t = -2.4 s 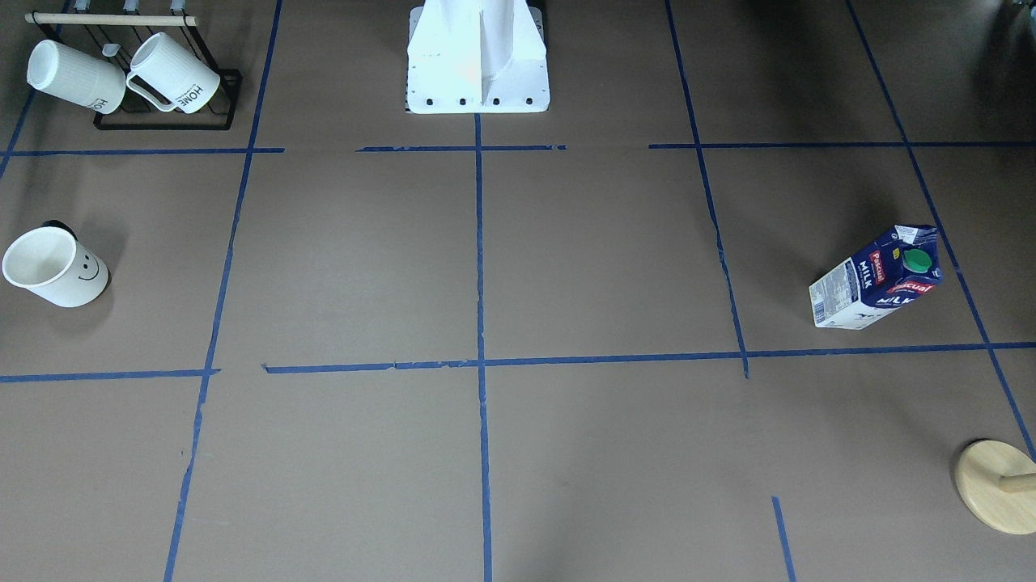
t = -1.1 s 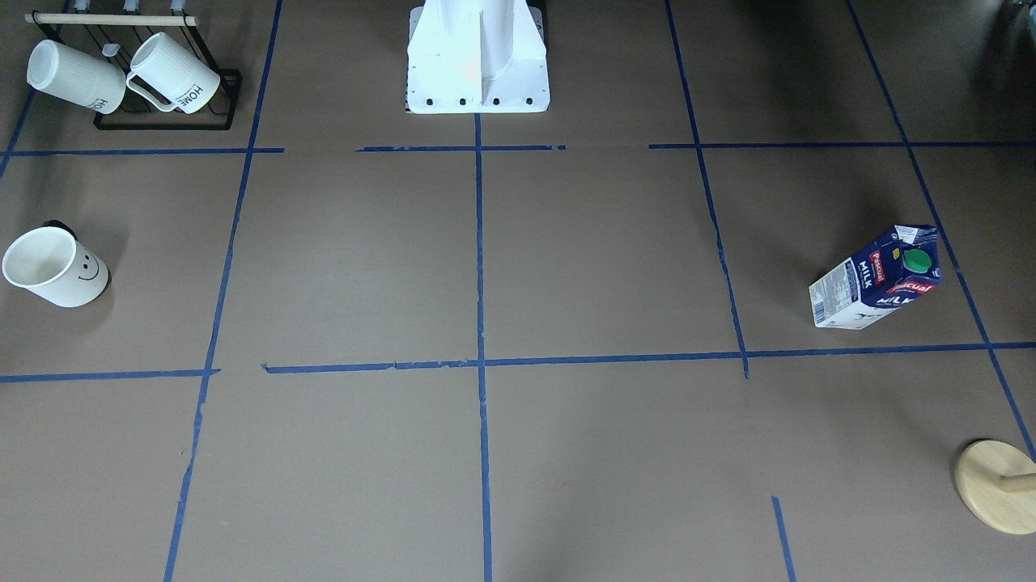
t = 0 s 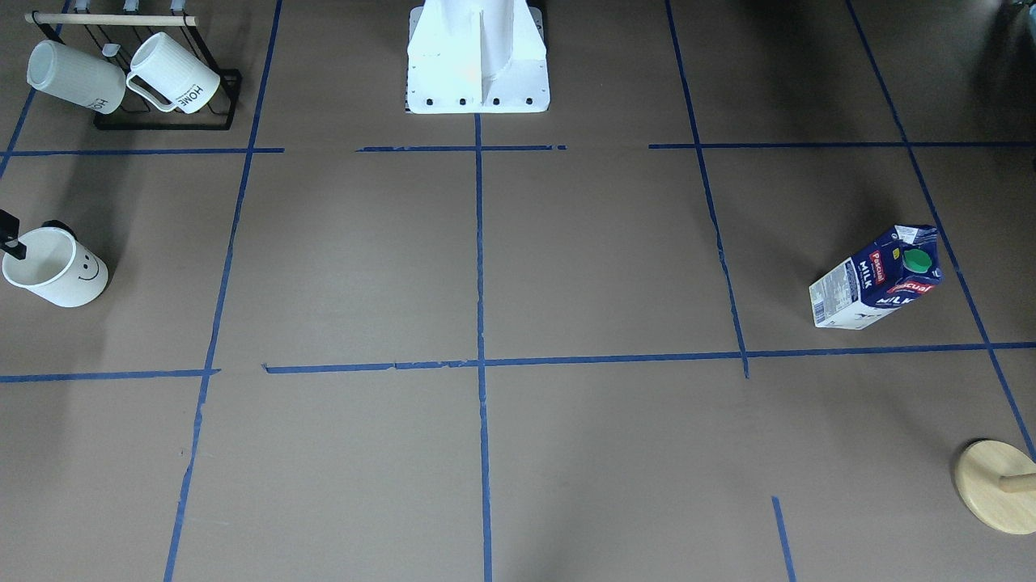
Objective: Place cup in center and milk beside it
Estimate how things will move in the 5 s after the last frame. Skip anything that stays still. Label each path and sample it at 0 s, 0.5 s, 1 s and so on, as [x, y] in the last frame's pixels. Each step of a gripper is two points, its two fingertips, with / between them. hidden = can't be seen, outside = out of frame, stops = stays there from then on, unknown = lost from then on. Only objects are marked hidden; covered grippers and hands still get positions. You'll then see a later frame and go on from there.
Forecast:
white mug with black handle: [57, 267] [57, 267] [57, 267] [96, 273] [181, 287] [265, 301] [354, 302] [443, 302] [447, 307] stops
robot's right gripper: [22, 254]/outside [36, 265]/outside [53, 266]/outside [41, 276]/[36, 278] [67, 298]/[64, 299] [227, 312]/[224, 313] [380, 301]/[377, 300] [416, 300]/[413, 299] [425, 306]/[422, 305] [441, 310]/[408, 306] [410, 334]/[343, 328]

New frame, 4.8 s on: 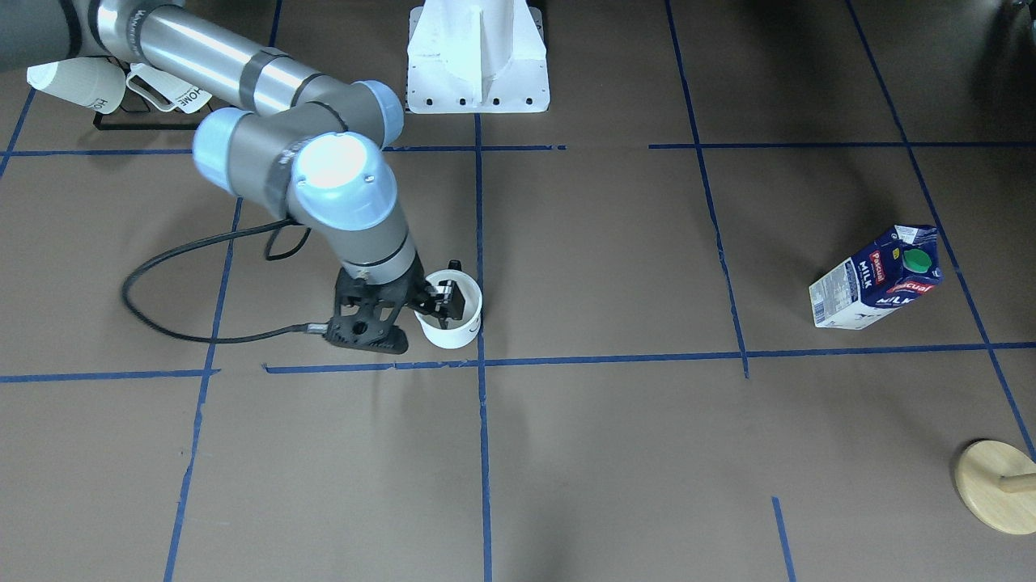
blue and white milk carton: [876, 280] [876, 280] [876, 280] [876, 280] [876, 280] [876, 280] [876, 280] [861, 284] [803, 300] [711, 308] [611, 302]
robot's left gripper: outside outside outside outside/[1032, 223] [995, 268]/[931, 260] [943, 274]/[880, 267] [927, 275]/[865, 268] [918, 278]/[868, 272] [875, 294]/[846, 292] [706, 295]/[676, 296] [574, 293]/[545, 294]
robot's right gripper: [443, 320]/[387, 314] [319, 343]/[244, 342] [58, 338]/outside outside outside stops

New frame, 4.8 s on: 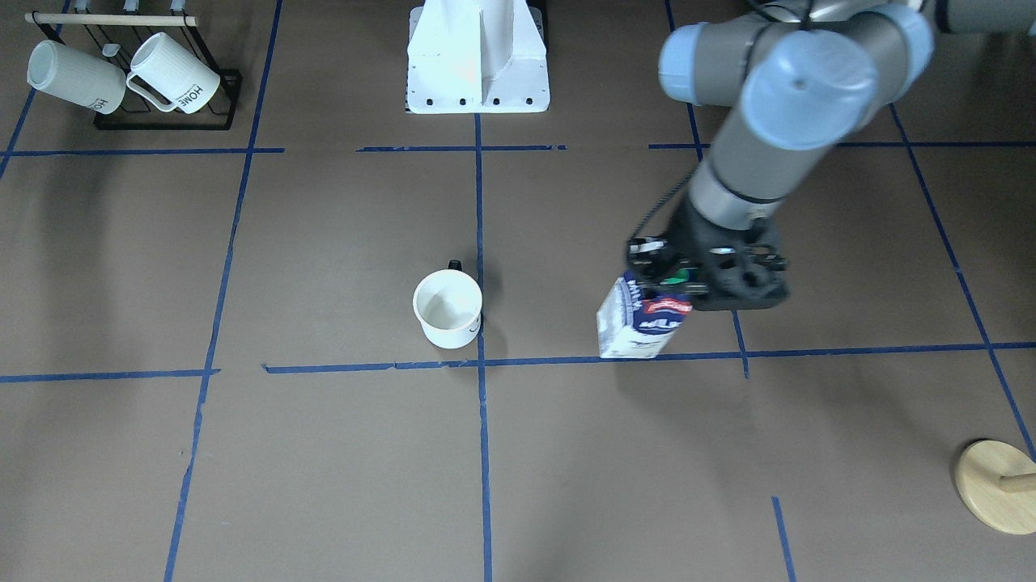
blue and white milk carton: [644, 309] [570, 294] [520, 285] stops
robot's left gripper: [623, 298]/[593, 300] [547, 283]/[519, 284] [542, 279]/[507, 281] [573, 267]/[504, 268] [745, 256]/[669, 248] [1011, 248]/[933, 230] outside outside outside stops

